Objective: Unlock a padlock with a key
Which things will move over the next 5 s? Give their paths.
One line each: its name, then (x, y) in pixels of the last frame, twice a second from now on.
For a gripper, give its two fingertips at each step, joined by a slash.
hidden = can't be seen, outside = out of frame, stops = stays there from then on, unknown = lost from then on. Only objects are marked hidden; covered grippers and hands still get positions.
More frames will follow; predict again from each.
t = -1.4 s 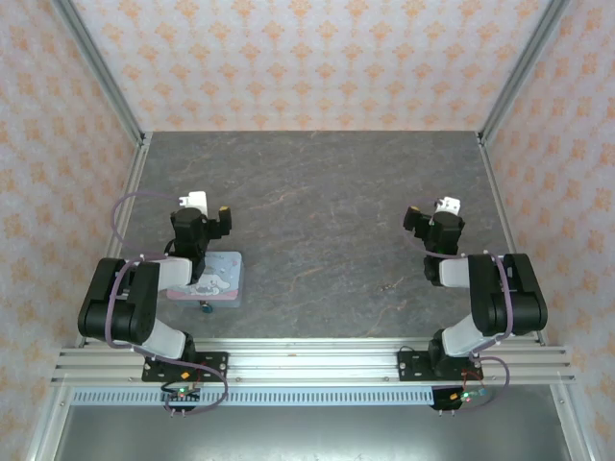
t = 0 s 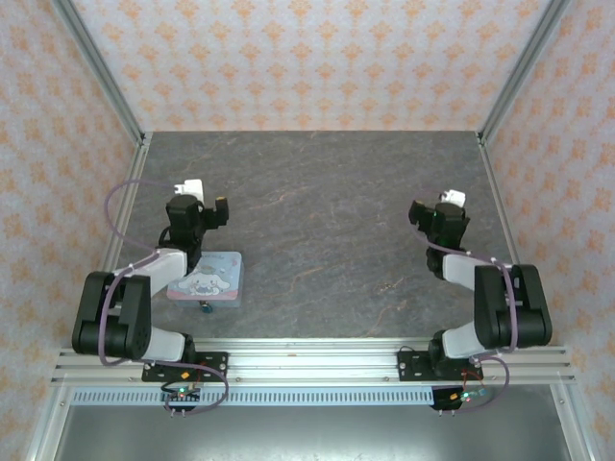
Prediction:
blue cartoon tin box: (206, 279) (210, 279) (214, 278) (218, 277) (259, 276) (300, 275) (307, 264) (314, 249) (317, 245) stops
small teal padlock: (206, 307) (210, 306) (215, 305) (220, 304) (257, 302) (293, 300) (303, 291) (313, 275) (316, 271) stops
robot's left gripper: (188, 199)/(222, 198) (165, 201)/(200, 188) (163, 262)/(194, 243) (185, 270)/(214, 250) (239, 267)/(267, 254) (271, 259)/(298, 247) (275, 258)/(302, 246) (287, 241)/(315, 230) (287, 236)/(315, 224) (258, 222)/(285, 208) (262, 241)/(288, 228)
robot's right gripper: (415, 204)/(448, 207) (406, 185)/(429, 196) (347, 223)/(371, 230) (321, 250)/(340, 254) (313, 259)/(329, 262) (321, 257)/(332, 260) (325, 254)/(332, 257) (334, 226)/(342, 230) (331, 220)/(348, 229) (352, 224)/(369, 233) (345, 257)/(356, 263)

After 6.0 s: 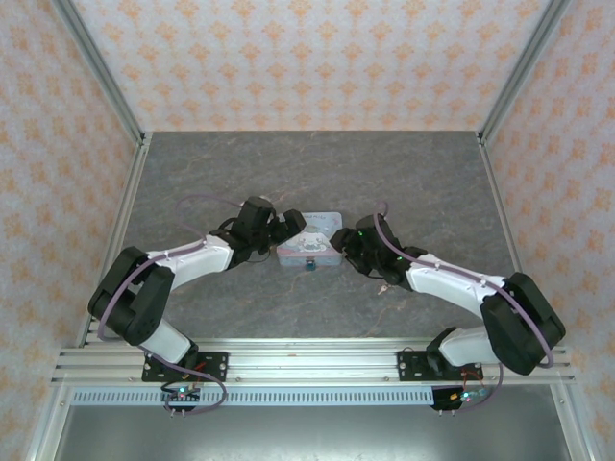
small silver keys on a ring: (386, 288) (386, 288) (386, 288) (386, 288) (386, 288) (385, 289) (384, 289) (372, 265) hidden hidden hidden
robot's left gripper: (279, 237)/(304, 223) (264, 222)/(289, 207) (267, 232)/(290, 213) (276, 239)/(300, 221) (282, 238)/(305, 220) (287, 236)/(309, 219) (272, 239)/(295, 222) (251, 243)/(277, 224) (263, 229)/(291, 217) (298, 221)/(313, 213) (304, 217)/(318, 209)
robot's right gripper: (328, 243)/(342, 252) (355, 222)/(380, 232) (374, 258)/(384, 267) (384, 282)/(392, 292) (384, 282)/(391, 292) (382, 280)/(388, 288) (386, 287)/(386, 287) (374, 268)/(374, 268) (340, 229)/(340, 229) (321, 232)/(321, 232) (317, 232)/(317, 232)

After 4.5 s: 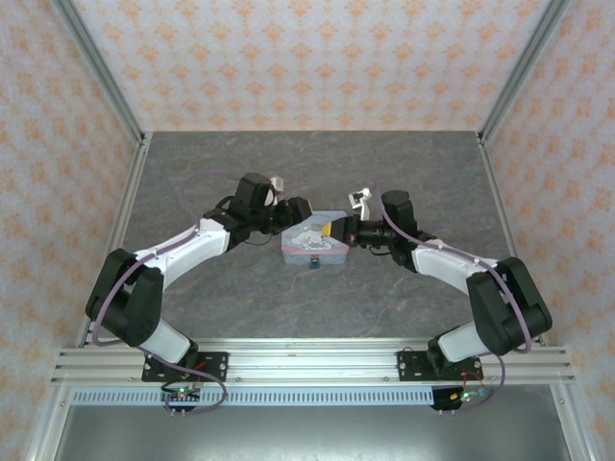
small silver keys on a ring: hidden hidden (325, 212) (321, 201) (319, 196) (318, 196) (317, 197) (318, 198) (319, 199) (323, 193) (321, 188)
robot's left gripper: (298, 221)/(313, 213) (304, 217)/(318, 209) (297, 219)/(306, 207) (305, 206)/(305, 191) (312, 202)/(310, 186) (321, 203)/(317, 186) (321, 200)/(318, 188) (319, 197)/(317, 190) (318, 196)/(318, 196) (322, 188)/(322, 188) (319, 177)/(319, 177)
robot's right gripper: (321, 233)/(321, 233) (317, 232)/(317, 232) (323, 211)/(323, 211) (322, 193)/(322, 193) (317, 188)/(317, 188) (312, 189)/(312, 189) (316, 192)/(316, 192) (318, 193)/(318, 193) (321, 194)/(321, 194) (362, 203)/(369, 214) (346, 198)/(351, 206)

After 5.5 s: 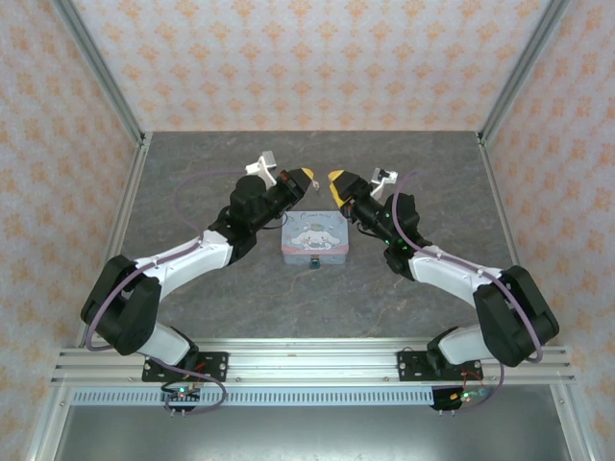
robot's right gripper: (325, 179)/(328, 185) (322, 175)/(325, 181) (316, 175)/(318, 180) (313, 178)/(315, 183) (309, 181)/(311, 185) stops

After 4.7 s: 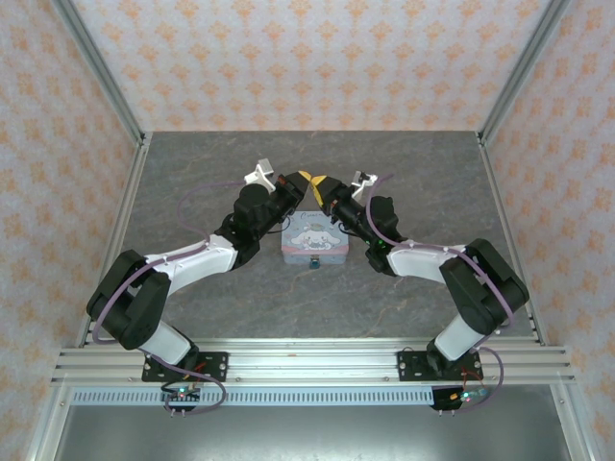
small silver keys on a ring: (312, 184) (312, 186) (310, 189) (312, 196) (319, 207) (321, 211) (317, 213) stops
robot's left gripper: (312, 176)/(312, 176) (312, 176)/(312, 176) (309, 180)/(309, 180) (291, 192)/(302, 177) (273, 218)/(296, 201) (295, 216)/(307, 204) (311, 206)/(321, 195) (316, 201)/(326, 190) (318, 199)/(328, 188) stops
robot's right gripper: (308, 183)/(309, 185) (309, 185)/(309, 187) (309, 188)/(309, 188) (311, 195)/(311, 195) (322, 206)/(322, 206) (322, 210)/(322, 210) (316, 211)/(316, 211) stops

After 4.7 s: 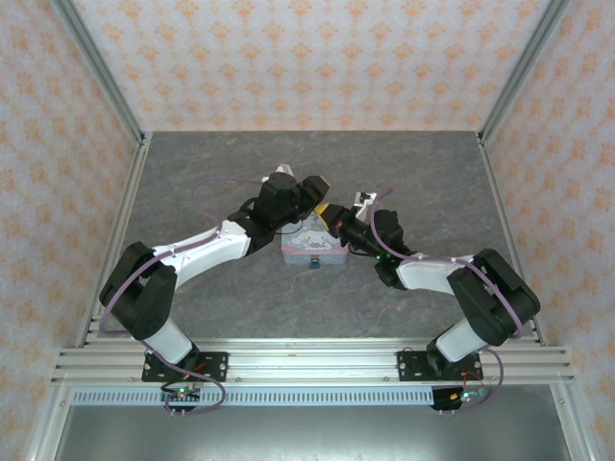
blue cartoon tin box: (315, 238) (315, 238) (315, 238) (315, 238) (315, 238) (315, 238) (315, 238) (315, 238) (317, 236) (321, 229) (323, 226)
small silver keys on a ring: (314, 212) (313, 212) (312, 215) (312, 217) (319, 216) (329, 216) stops
robot's left gripper: (320, 198)/(329, 186) (320, 197)/(330, 186) (321, 197)/(331, 186) (322, 197)/(332, 185) (310, 203)/(328, 184) (283, 230)/(300, 216) (292, 278)/(305, 276) (307, 269)/(318, 270) (314, 265)/(323, 266) (322, 255)/(331, 255) (321, 254)/(330, 253)
robot's right gripper: (313, 212)/(313, 212) (312, 213)/(312, 213) (310, 215)/(310, 215) (308, 217)/(308, 217) (320, 212)/(320, 212) (327, 216)/(327, 216) stops

